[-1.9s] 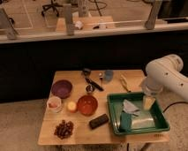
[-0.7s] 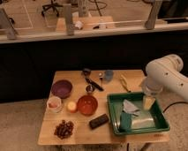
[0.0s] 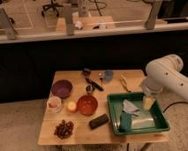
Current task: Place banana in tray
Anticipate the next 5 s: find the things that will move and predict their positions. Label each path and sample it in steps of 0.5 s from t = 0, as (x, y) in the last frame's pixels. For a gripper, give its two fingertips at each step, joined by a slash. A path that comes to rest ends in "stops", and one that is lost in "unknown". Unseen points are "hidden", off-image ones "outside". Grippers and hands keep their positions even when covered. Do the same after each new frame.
robot's right gripper: (145, 109)/(140, 88) (145, 107)/(141, 86) (140, 89)/(141, 71) (139, 85)/(141, 67) (136, 85)/(139, 68) (129, 88)/(135, 73) (128, 90)/(135, 77) (125, 89)/(132, 78) (122, 89)/(129, 78) (121, 89)/(128, 78) (123, 87)/(126, 82)

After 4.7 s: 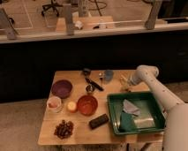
yellow banana: (125, 83) (126, 79) (127, 75) (129, 70) (134, 71) (137, 74) (137, 75) (143, 83) (151, 92) (151, 99) (145, 106)
robot's right gripper: (122, 88)/(128, 79) (124, 85)/(125, 83) (125, 77)/(126, 77) (126, 72)/(127, 71) (133, 75)/(133, 74) (135, 76)/(135, 75) (136, 78)/(136, 77) (141, 85)/(141, 85) (149, 97)/(150, 93) (150, 104)/(151, 93) (149, 104)/(151, 93)

